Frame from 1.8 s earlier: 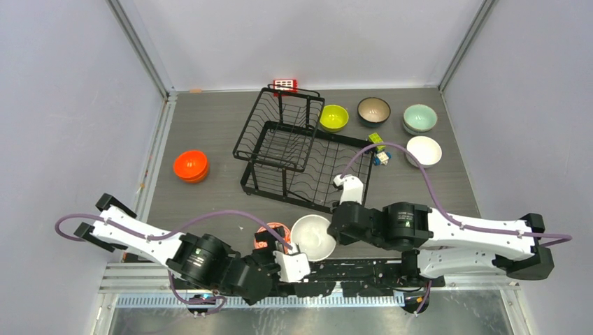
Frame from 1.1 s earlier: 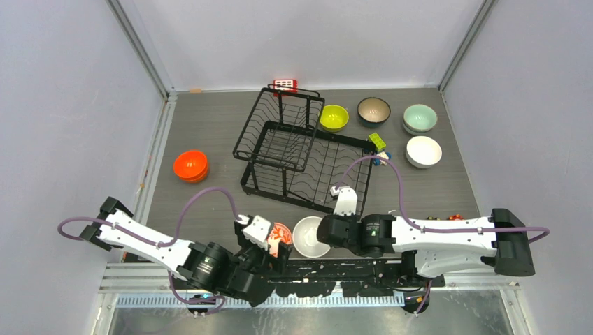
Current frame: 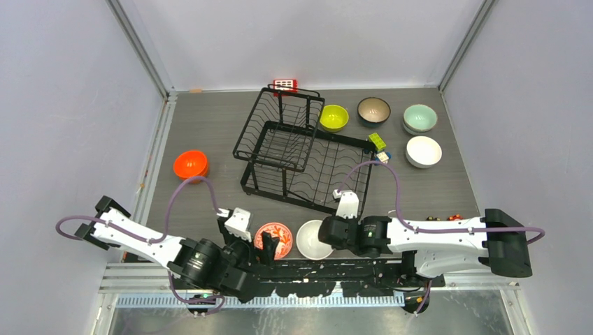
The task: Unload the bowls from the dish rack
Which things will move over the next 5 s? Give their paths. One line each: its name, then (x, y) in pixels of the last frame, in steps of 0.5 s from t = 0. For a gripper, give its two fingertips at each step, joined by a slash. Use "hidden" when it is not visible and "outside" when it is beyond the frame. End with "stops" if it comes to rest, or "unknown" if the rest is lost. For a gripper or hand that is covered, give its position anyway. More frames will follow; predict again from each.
white bowl: (316, 240) (311, 234) (292, 235) (313, 239) (317, 239) stops
robot's left gripper: (250, 226)/(278, 237) (245, 225)/(274, 234) (240, 223)/(268, 231) (236, 223)/(264, 230) (241, 229)/(269, 237) (242, 234)/(269, 239) (246, 237)/(274, 242) (246, 237)/(274, 241) (245, 231)/(273, 235) (248, 234)/(272, 234) (251, 240)/(267, 239)
robot's right gripper: (334, 236)/(335, 236) (330, 231)/(331, 231) (311, 228)/(312, 228) (333, 234)/(334, 234) (331, 233)/(332, 233) (334, 235)/(335, 235) (337, 238)/(338, 238) (332, 237)/(341, 237) (334, 221)/(355, 220) stops

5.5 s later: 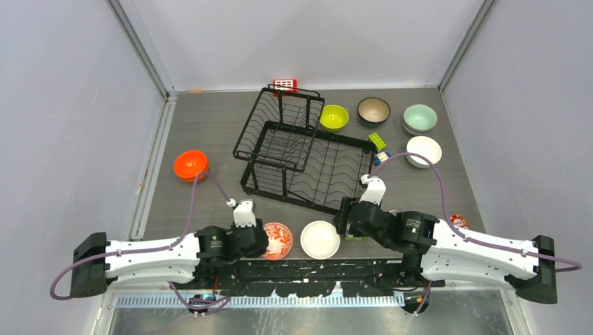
red and white patterned bowl: (274, 241) (276, 242) (289, 231) (310, 239) (319, 241) stops
robot's left gripper: (256, 242)/(266, 241) (259, 239)/(261, 239) (272, 226)/(274, 226) (294, 234)/(295, 234) (303, 236)/(304, 236) (307, 235)/(308, 235) (305, 234)/(312, 235) (302, 234)/(315, 238) (298, 234)/(305, 236) stops
robot's right gripper: (335, 220)/(355, 220) (336, 220)/(356, 220) (346, 216)/(368, 216) (348, 215)/(370, 216) (348, 218)/(370, 219) (347, 218)/(369, 220) stops

